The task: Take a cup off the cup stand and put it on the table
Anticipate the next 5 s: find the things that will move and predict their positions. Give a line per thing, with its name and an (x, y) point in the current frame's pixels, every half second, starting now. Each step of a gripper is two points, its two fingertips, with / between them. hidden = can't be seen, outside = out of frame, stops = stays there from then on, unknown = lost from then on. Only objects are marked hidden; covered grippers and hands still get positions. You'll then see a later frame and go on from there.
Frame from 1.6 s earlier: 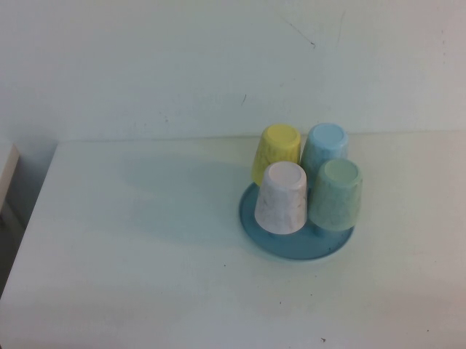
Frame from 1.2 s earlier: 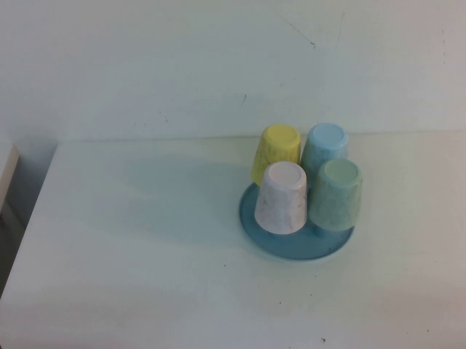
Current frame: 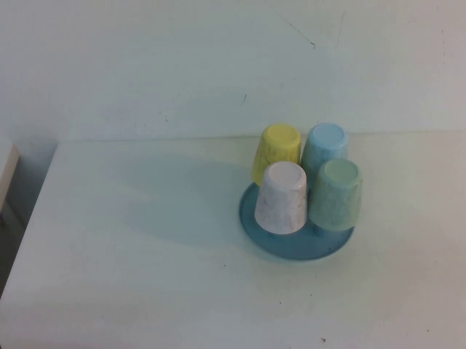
green cup: (336, 195) (336, 195) (336, 195) (336, 195) (334, 195) (333, 195) (336, 202) (348, 240) (354, 263) (343, 224) (332, 185)
robot's right gripper: outside outside (431, 205)/(459, 181) (345, 189)/(367, 165) (334, 190)/(355, 167) (331, 197)/(351, 174) (337, 187)/(358, 164) (391, 164)/(420, 138) (362, 250)/(378, 269) (345, 180)/(345, 223) (347, 132)/(344, 180)

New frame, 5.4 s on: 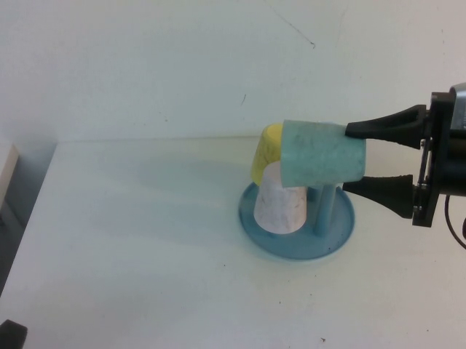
green cup: (323, 153) (323, 154) (323, 154) (323, 154) (325, 148) (328, 141) (338, 138) (346, 135) (295, 147) (211, 190) (188, 239)
robot's left gripper: (17, 329)/(17, 329) (125, 312)/(125, 312) (242, 216)/(245, 217) (255, 185)/(261, 183) (312, 153)/(328, 160) (344, 140)/(351, 142) (348, 153)/(349, 153) (364, 153)/(365, 153) (333, 137)/(333, 137) (207, 238)/(208, 239) (195, 279)/(195, 280)
robot's right gripper: (347, 133)/(344, 178) (346, 135)/(344, 176) (346, 135)/(344, 176) (346, 135)/(344, 176) (347, 132)/(344, 174) (352, 125)/(348, 165) (349, 148)/(349, 172) (343, 191)/(345, 199) (341, 175)/(346, 191) (341, 197)/(348, 208) (342, 208)/(350, 217)

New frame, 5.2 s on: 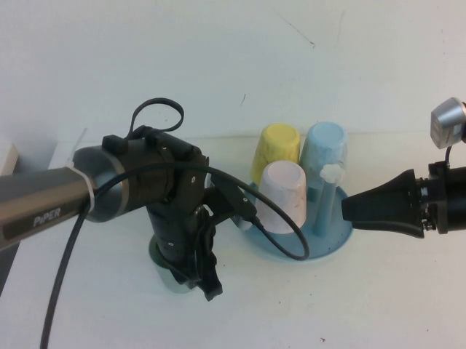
robot's left gripper: (192, 274)/(198, 284) (182, 243)/(198, 260) (169, 205)/(169, 206) (37, 326)/(37, 326) outside outside stops
robot's right gripper: (342, 208)/(350, 217) (350, 204)/(356, 204) (396, 179)/(399, 165) outside outside outside outside outside outside outside outside

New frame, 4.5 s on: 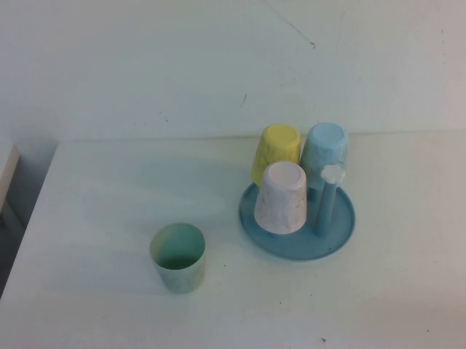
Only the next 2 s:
robot's left gripper: outside outside outside (5, 341)/(5, 341) outside

